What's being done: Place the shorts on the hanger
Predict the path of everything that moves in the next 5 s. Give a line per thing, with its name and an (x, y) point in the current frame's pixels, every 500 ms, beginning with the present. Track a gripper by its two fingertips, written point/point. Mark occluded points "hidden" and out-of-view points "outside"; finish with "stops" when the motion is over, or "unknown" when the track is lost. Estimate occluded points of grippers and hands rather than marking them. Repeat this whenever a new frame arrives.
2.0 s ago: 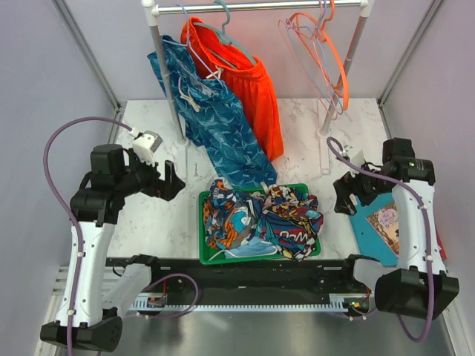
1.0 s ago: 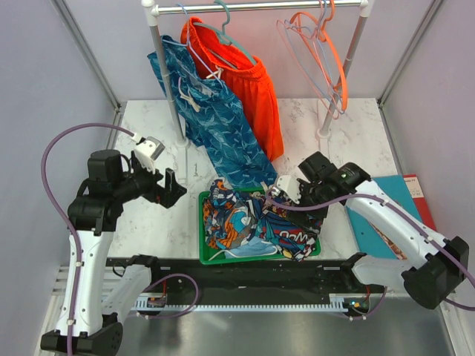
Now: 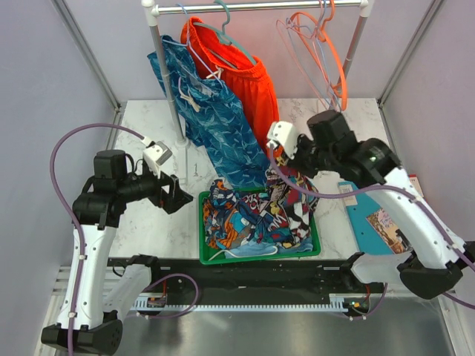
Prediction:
comic-print shorts: (282, 205) (275, 180) (278, 185) (273, 197) (267, 210) (265, 215) (264, 217) (263, 208) (258, 201) (255, 198) (255, 197)
robot's left gripper: (175, 181)/(192, 197) (191, 169)/(201, 191) (221, 173)/(224, 204) (234, 150)/(231, 183) (256, 199)/(246, 216) (255, 215)/(237, 222) (241, 217)/(241, 217) (254, 187)/(254, 187) (236, 163)/(236, 163) stops
robot's right gripper: (291, 163)/(291, 163) (305, 130)/(305, 130) (299, 127)/(299, 127) (271, 167)/(271, 167) (256, 182)/(256, 182) (247, 196)/(247, 196) (241, 202)/(241, 202) (264, 165)/(272, 141) (292, 197)/(300, 179) (281, 211)/(290, 205) (268, 207)/(276, 202)

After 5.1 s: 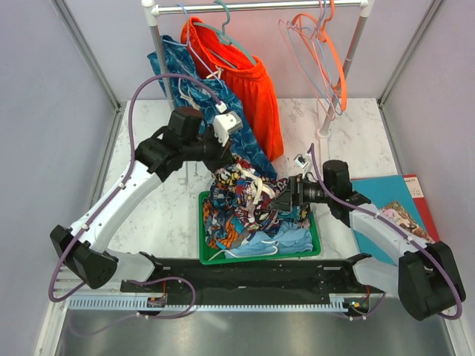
comic-print shorts: (255, 197) (260, 189) (253, 140) (247, 150) (249, 196) (252, 208) (252, 212) stops
robot's left gripper: (235, 161)/(235, 161) (230, 151)/(230, 151) (202, 88)/(202, 88) (199, 100)/(199, 100) (220, 176)/(220, 176) (221, 221)/(223, 237) (222, 206)/(224, 233) (209, 160)/(221, 186) (196, 144)/(213, 167) stops
robot's right gripper: (268, 207)/(277, 203) (278, 170)/(278, 170) (315, 85)/(315, 85) (314, 93)/(314, 93) (292, 164)/(292, 164) (294, 221)/(295, 208) (306, 224)/(307, 194) (299, 141)/(317, 120) (307, 64)/(322, 57) (303, 66)/(316, 62) (304, 66)/(317, 63)

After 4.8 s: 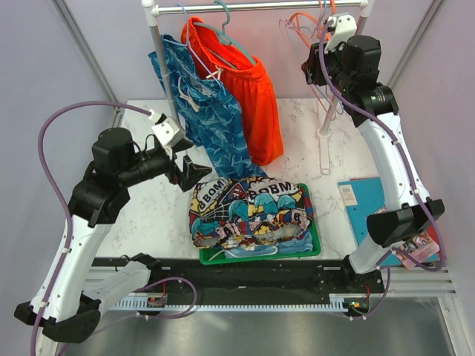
pink wire hanger: (310, 59) (310, 58) (310, 56) (310, 56) (310, 56) (310, 56) (308, 56) (302, 57) (302, 55) (311, 62) (308, 146)
robot's left gripper: (194, 145)/(211, 168) (195, 144)/(212, 167) (196, 145)/(213, 168) (197, 145)/(213, 168) (196, 146)/(213, 169) (197, 147)/(213, 170) (197, 147)/(213, 170) (197, 147)/(213, 171) (197, 147)/(213, 171) (198, 151)/(214, 174) (199, 167)/(213, 191)
robot's right gripper: (304, 66)/(317, 63) (304, 64)/(314, 61) (304, 65)/(316, 62) (314, 60)/(332, 55) (304, 70)/(325, 64) (308, 67)/(330, 60) (306, 70)/(327, 62) (308, 68)/(311, 67) (309, 60)/(309, 60) (323, 71)/(323, 71) (347, 160)/(347, 160)

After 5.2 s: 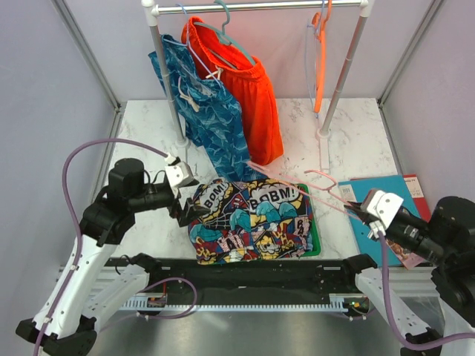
pink wire hanger: (307, 188) (292, 216) (282, 240) (283, 248) (284, 246) (280, 240) (279, 217) (273, 206) (262, 205) (253, 205) (248, 197)
robot's left gripper: (200, 183)/(210, 209) (202, 218)/(202, 243) (208, 232)/(205, 257) (210, 235)/(207, 260) (210, 238)/(210, 245) (213, 221)/(213, 221) (217, 208)/(217, 208) (217, 194)/(217, 194) (217, 194)/(217, 194) (193, 174)/(204, 189) (192, 196)/(194, 220)
robot's right gripper: (346, 201)/(346, 201) (323, 219)/(323, 219) (320, 237)/(320, 237) (319, 241)/(319, 241) (317, 238)/(317, 238) (315, 230)/(315, 230) (311, 212)/(311, 212) (292, 203)/(292, 203) (274, 204)/(274, 204) (264, 202)/(264, 202) (264, 202)/(264, 202)

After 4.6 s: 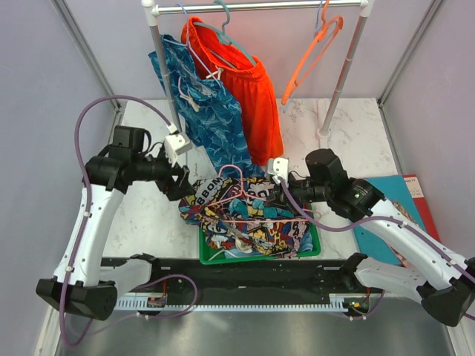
pink wire hanger: (252, 205) (247, 196) (242, 187) (232, 167) (230, 166) (226, 166) (229, 175) (243, 194) (250, 189) stops
robot's left gripper: (185, 174)/(196, 192) (195, 196)/(197, 220) (210, 208)/(210, 208) (207, 194)/(207, 194) (206, 193)/(206, 193) (194, 192)/(194, 192) (187, 203)/(187, 203) (200, 202)/(200, 202) (209, 199)/(209, 199) stops
robot's right gripper: (264, 203)/(264, 203) (263, 202)/(263, 202) (262, 201)/(265, 190) (278, 206)/(284, 186) (286, 227)/(289, 210) (300, 204)/(300, 204) (310, 176)/(310, 176) (309, 179)/(309, 179) (300, 182)/(307, 162) (278, 187)/(281, 166) (255, 182)/(255, 182)

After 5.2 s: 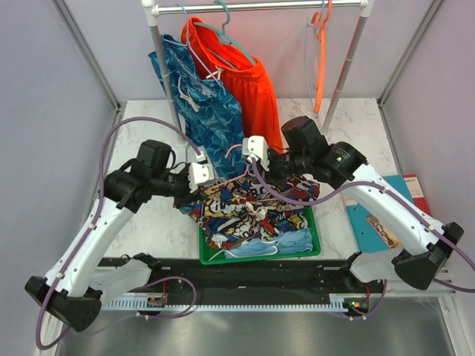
comic-print shorts: (250, 208) (256, 204) (258, 202) (259, 203) (257, 199) (252, 193) (250, 191) (249, 189) (248, 190) (252, 196) (261, 192)
pink wire hanger: (251, 186) (262, 179) (266, 174) (265, 172) (261, 165) (255, 154) (251, 151) (249, 149) (248, 151) (255, 159) (271, 158)
robot's left gripper: (207, 195)/(207, 197) (192, 180)/(197, 195) (200, 155)/(206, 174) (220, 169)/(221, 174) (208, 146)/(214, 166) (234, 159)/(238, 185) (270, 177)/(275, 201) (280, 187)/(282, 200) (288, 186)/(290, 206) (202, 132)/(215, 149) (206, 133)/(218, 149)
robot's right gripper: (254, 179)/(254, 179) (271, 170)/(271, 170) (278, 163)/(278, 163) (277, 167)/(277, 167) (276, 153)/(276, 153) (265, 151)/(265, 151) (259, 150)/(259, 150) (256, 148)/(256, 148) (255, 149)/(255, 149) (262, 156)/(262, 156) (280, 156)/(280, 156)

